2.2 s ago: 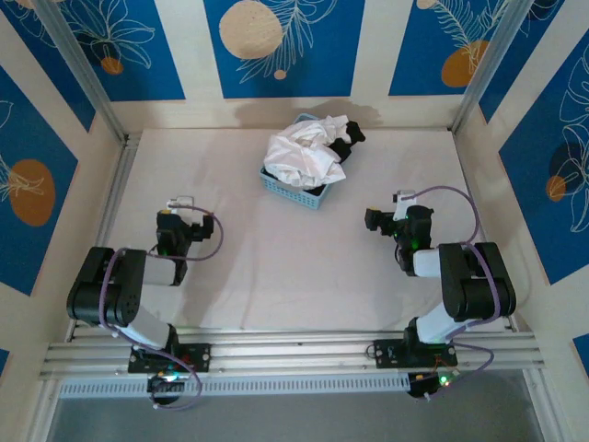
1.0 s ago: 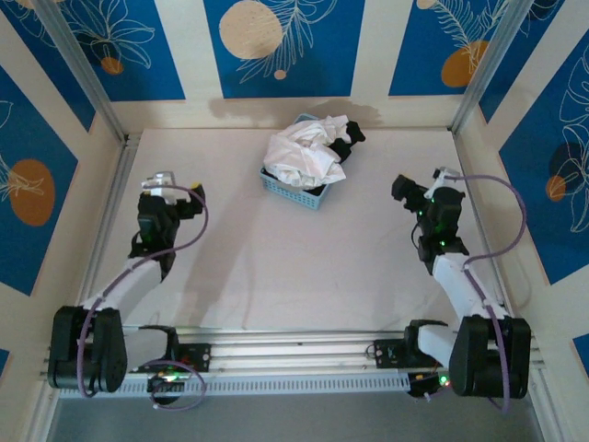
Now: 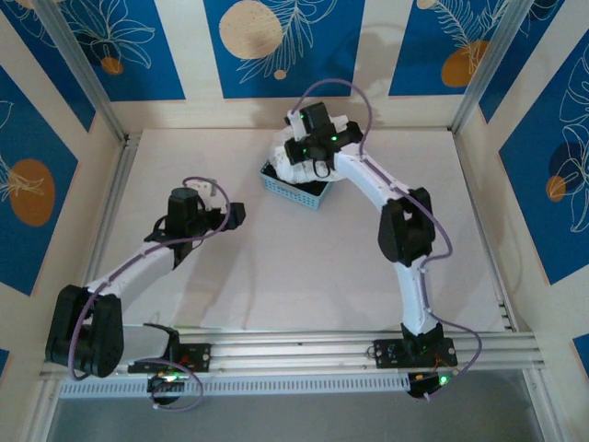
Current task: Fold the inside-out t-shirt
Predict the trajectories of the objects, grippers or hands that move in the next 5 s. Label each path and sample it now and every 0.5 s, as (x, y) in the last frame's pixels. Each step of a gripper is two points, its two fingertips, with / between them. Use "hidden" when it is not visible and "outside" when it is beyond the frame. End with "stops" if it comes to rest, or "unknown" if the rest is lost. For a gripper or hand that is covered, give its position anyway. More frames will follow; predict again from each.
white t-shirt: (307, 151) (272, 187) (235, 243) (228, 254) (228, 254) (228, 254) (228, 254) (228, 254) (228, 254) (228, 254) (239, 235)
light blue plastic basket: (305, 163) (305, 163) (305, 163) (305, 163) (306, 163) (363, 163) (425, 163) (448, 161) stops
black garment: (318, 156) (318, 156) (318, 155) (318, 155) (319, 154) (372, 152) (430, 150) (451, 151) stops
robot's left gripper: (212, 207)/(240, 206) (178, 201)/(209, 193) (128, 210)/(161, 193) (164, 220)/(194, 207) (171, 220)/(200, 209) (173, 222)/(202, 211) (179, 221)/(208, 211) (183, 231)/(211, 221) (192, 237)/(220, 231) (213, 203)/(236, 201) (226, 177)/(227, 177)
robot's right gripper: (289, 149)/(290, 148) (264, 105)/(265, 104) (223, 172)/(228, 169) (262, 163)/(286, 160) (256, 163)/(274, 165) (318, 172)/(323, 172) (399, 177)/(400, 177) (398, 166)/(419, 160) (278, 217)/(294, 208) (265, 229)/(277, 226) (289, 191)/(289, 191)

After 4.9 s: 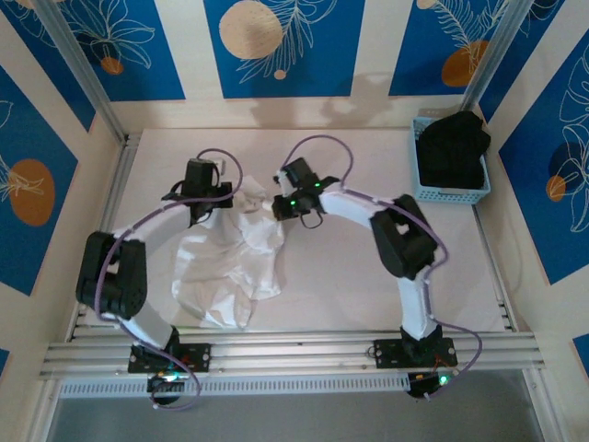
white t-shirt: (229, 253) (281, 160) (306, 231) (308, 234) (309, 227) (309, 214) (307, 200) (308, 190) (316, 198) (323, 206) (327, 211)
robot's left gripper: (228, 191)/(229, 191) (209, 127)/(210, 127) (266, 246)/(278, 252) (277, 197)/(297, 206) (298, 201)/(298, 201) (227, 120)/(227, 120) (176, 107)/(176, 107) (197, 53)/(197, 53) (234, 124)/(254, 126) (319, 230)/(329, 246) (356, 286)/(357, 300)
robot's right gripper: (276, 211)/(276, 211) (344, 116)/(344, 116) (343, 191)/(343, 191) (360, 207)/(360, 207) (362, 205)/(362, 205) (392, 139)/(392, 139) (429, 110)/(429, 110) (423, 60)/(423, 60) (354, 114)/(369, 112) (348, 188)/(364, 190) (374, 197)/(388, 203)

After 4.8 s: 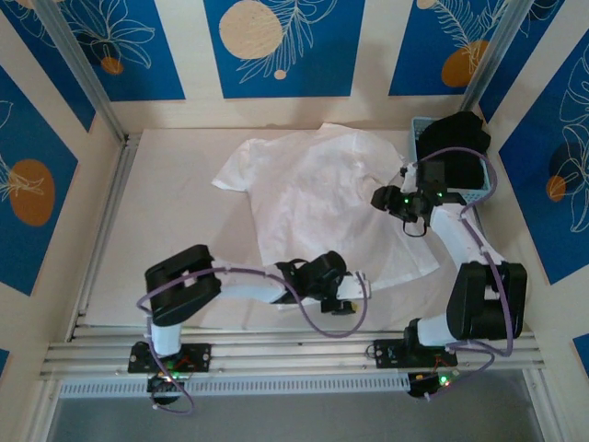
white t-shirt: (328, 211) (327, 211) (326, 211) (323, 209) (320, 207) (318, 206) (318, 206) (318, 206) (318, 206) (318, 203) (316, 200)
robot's left gripper: (353, 286)/(354, 304) (356, 290)/(356, 293) (347, 271)/(347, 271) (337, 247)/(337, 247) (336, 245)/(336, 245) (327, 238)/(327, 238) (326, 235)/(326, 235) (322, 239)/(326, 243) (327, 240)/(336, 249) (329, 225)/(329, 225) (330, 213)/(330, 213)
robot's right gripper: (374, 201)/(388, 207) (374, 203)/(388, 209) (371, 223)/(385, 227) (351, 248)/(373, 251) (346, 241)/(361, 245) (340, 240)/(358, 242) (339, 242)/(360, 242) (346, 227)/(346, 227) (344, 229)/(344, 229) (332, 246)/(354, 242) (312, 260)/(327, 248)

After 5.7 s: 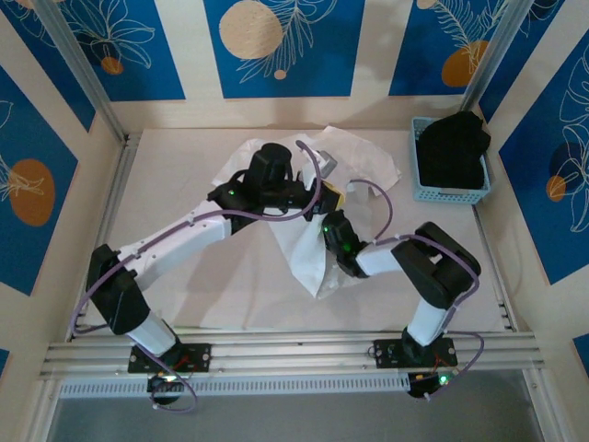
white t-shirt: (315, 195) (308, 184) (296, 183) (290, 197) (298, 203) (292, 202) (296, 218) (296, 221) (284, 217) (273, 221) (287, 230)
robot's left gripper: (345, 199)/(345, 199) (361, 182)/(361, 182) (320, 144)/(320, 144) (219, 145)/(219, 145) (231, 207)/(231, 207) (225, 217)/(237, 215) (256, 186)/(273, 194) (271, 175)/(271, 175) (207, 189)/(207, 189) (194, 208)/(210, 200) (251, 205)/(269, 207)
robot's right gripper: (307, 224)/(325, 215) (297, 195)/(322, 189) (310, 205)/(319, 204) (307, 208)/(307, 208) (289, 179)/(289, 179) (276, 186)/(276, 186) (280, 200)/(280, 200) (285, 209)/(285, 209) (303, 177)/(303, 177) (298, 170)/(298, 170) (293, 178)/(293, 178)

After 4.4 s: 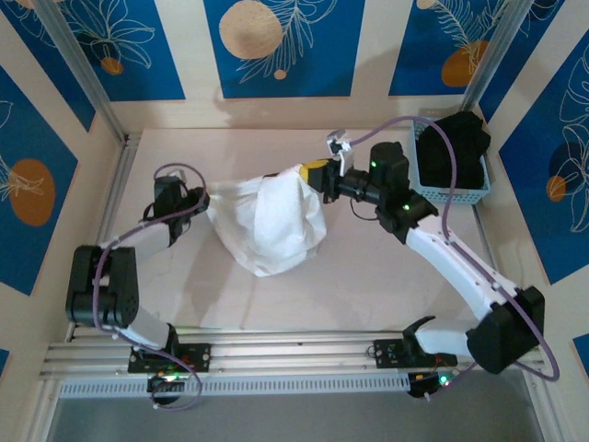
white t-shirt: (270, 219) (287, 230) (285, 228) (283, 228) (286, 234) (290, 218) (278, 225) (266, 231) (265, 232) (266, 232) (294, 213)
robot's left gripper: (196, 197)/(203, 194) (240, 200)/(259, 202) (257, 202)/(257, 202) (219, 211)/(231, 208) (247, 201)/(265, 202) (243, 171)/(243, 171) (213, 170)/(213, 170) (190, 224)/(196, 222) (228, 214)/(248, 218) (256, 210)/(258, 211) (238, 165)/(238, 165)
robot's right gripper: (303, 168)/(303, 168) (293, 180)/(293, 180) (307, 176)/(307, 176) (300, 176)/(300, 176) (300, 189)/(300, 189) (324, 172)/(324, 172) (309, 216)/(309, 216) (306, 234)/(306, 234) (306, 242)/(306, 242) (312, 239)/(312, 239) (361, 175)/(361, 175)

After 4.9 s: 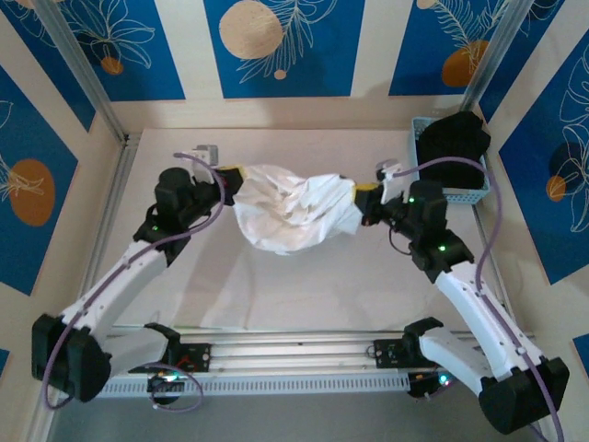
white t-shirt: (294, 208) (294, 231) (295, 240) (295, 240) (294, 239) (292, 242) (292, 243) (286, 241) (285, 241) (288, 243) (291, 248)
robot's left gripper: (242, 169)/(242, 169) (214, 207)/(219, 206) (249, 223)/(267, 229) (292, 222)/(292, 222) (267, 198)/(267, 198) (268, 203)/(268, 203) (268, 200)/(268, 200) (249, 179)/(256, 178) (269, 220)/(285, 227) (298, 227)/(303, 230) (302, 218)/(302, 218)
robot's right gripper: (354, 189)/(354, 189) (346, 187)/(346, 187) (322, 203)/(322, 203) (330, 200)/(330, 200) (334, 201)/(335, 201) (334, 207)/(346, 203) (308, 245)/(325, 237) (313, 221)/(313, 221) (316, 220)/(316, 220) (322, 218)/(322, 218) (335, 215)/(338, 214)

